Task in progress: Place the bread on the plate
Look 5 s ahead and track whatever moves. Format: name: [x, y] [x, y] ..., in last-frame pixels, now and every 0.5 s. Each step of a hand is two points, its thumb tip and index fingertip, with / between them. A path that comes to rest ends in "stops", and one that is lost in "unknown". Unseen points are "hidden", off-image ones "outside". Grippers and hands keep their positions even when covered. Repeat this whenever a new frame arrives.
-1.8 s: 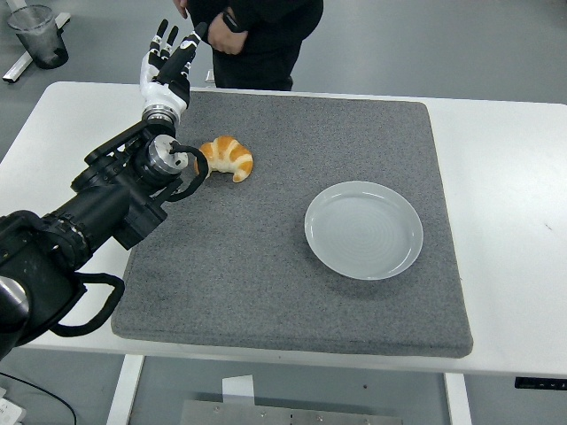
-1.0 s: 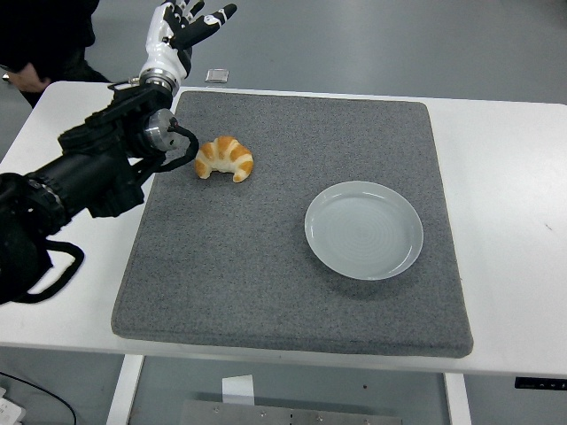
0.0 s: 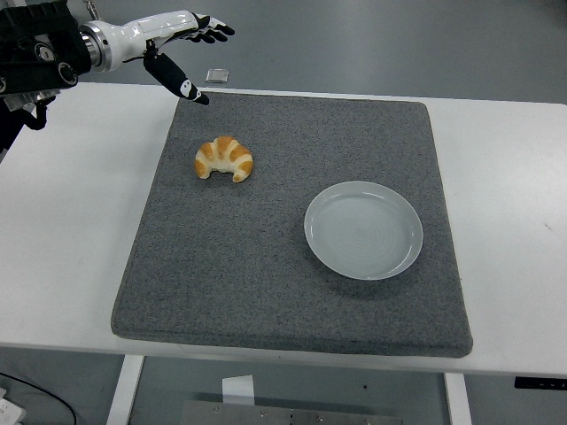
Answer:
croissant: [224, 158] [224, 158] [224, 158] [224, 158] [224, 158] [226, 158] [226, 155] [229, 130] [248, 56] [292, 34] [364, 89]
white and black robot hand: [207, 102]/[233, 33] [205, 121]/[236, 56] [185, 155]/[228, 102] [214, 166]/[259, 120] [219, 177]/[262, 134] [226, 175]/[258, 147] [232, 170]/[254, 154] [235, 146]/[257, 129] [257, 74]/[279, 55] [301, 54]/[327, 34] [371, 109]/[403, 93]

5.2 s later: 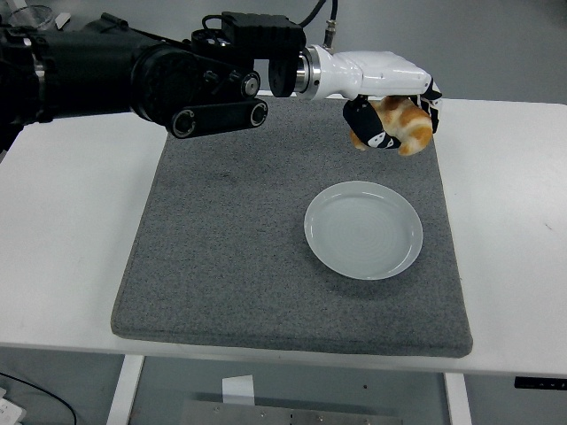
croissant: [393, 124] [381, 176] [365, 198] [346, 208] [331, 212] [330, 212] [333, 208] [336, 209] stops
white and black robot hand: [399, 144]/[434, 130] [385, 193]/[418, 184] [368, 214]/[398, 206] [348, 222]/[377, 216] [335, 225]/[362, 219] [333, 225]/[361, 219] [336, 221]/[364, 214] [329, 228]/[380, 207] [353, 205]/[416, 166] [406, 142]/[471, 76] outside

